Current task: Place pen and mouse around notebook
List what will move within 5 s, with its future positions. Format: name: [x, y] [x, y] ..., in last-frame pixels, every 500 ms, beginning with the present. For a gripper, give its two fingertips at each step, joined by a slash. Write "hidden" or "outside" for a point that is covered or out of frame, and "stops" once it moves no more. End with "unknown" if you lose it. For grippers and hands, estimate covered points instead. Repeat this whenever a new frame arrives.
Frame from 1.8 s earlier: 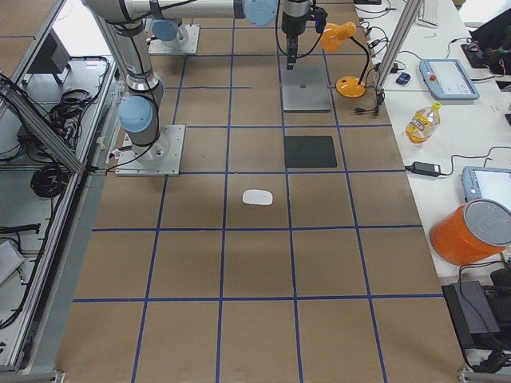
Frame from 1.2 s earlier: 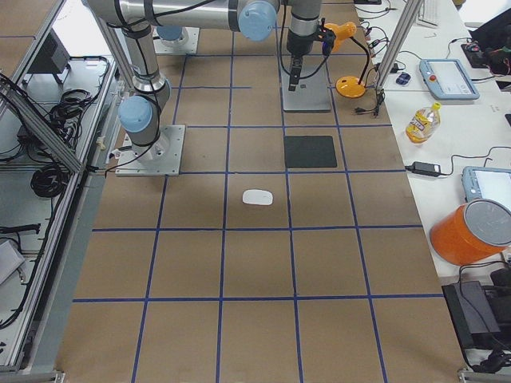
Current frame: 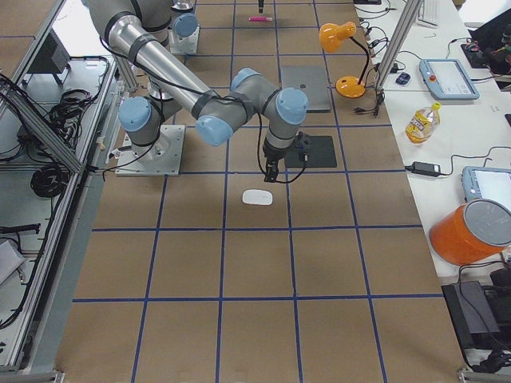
white computer mouse: [257, 197] [257, 197] [257, 197] [258, 197] [263, 197] [274, 191] [305, 166] [318, 153] [316, 151] stops
pink pen: [260, 18] [260, 18] [260, 18] [260, 18] [260, 18] [260, 18] [261, 17] [263, 17] [263, 23] [263, 30] [262, 49]
right gripper: [270, 182]/[270, 174] [266, 193]/[267, 182] [263, 204]/[263, 190] [262, 211]/[262, 195] [267, 208]/[267, 194] [279, 200]/[279, 188] [310, 174]/[310, 163] [323, 161]/[322, 150] [322, 159]/[321, 147] [320, 155]/[319, 143] [303, 123]/[302, 114]
left gripper: [261, 13]/[261, 7] [262, 16]/[262, 10] [262, 19]/[262, 13] [263, 21]/[263, 15] [263, 21]/[263, 16] [263, 21]/[263, 17] [264, 19]/[264, 15] [266, 19]/[266, 15] [266, 25]/[265, 21] [267, 31]/[264, 28] [264, 49]/[265, 47]

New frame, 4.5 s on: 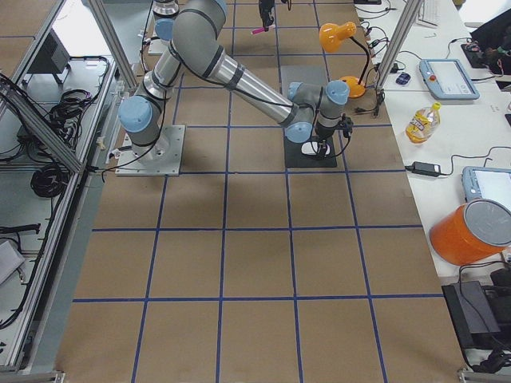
pink pen: [263, 29] [262, 48] [262, 67] [261, 78] [261, 82] stops
right gripper: [321, 157]/[320, 145] [304, 125]/[303, 116] [287, 94]/[287, 87] [277, 79]/[277, 73] [275, 77]/[275, 71] stops
left gripper: [267, 30]/[264, 26] [264, 48]/[265, 46] [261, 65]/[265, 65] [259, 75]/[264, 76] [258, 73]/[266, 74] [259, 64]/[271, 64] outside outside outside outside outside

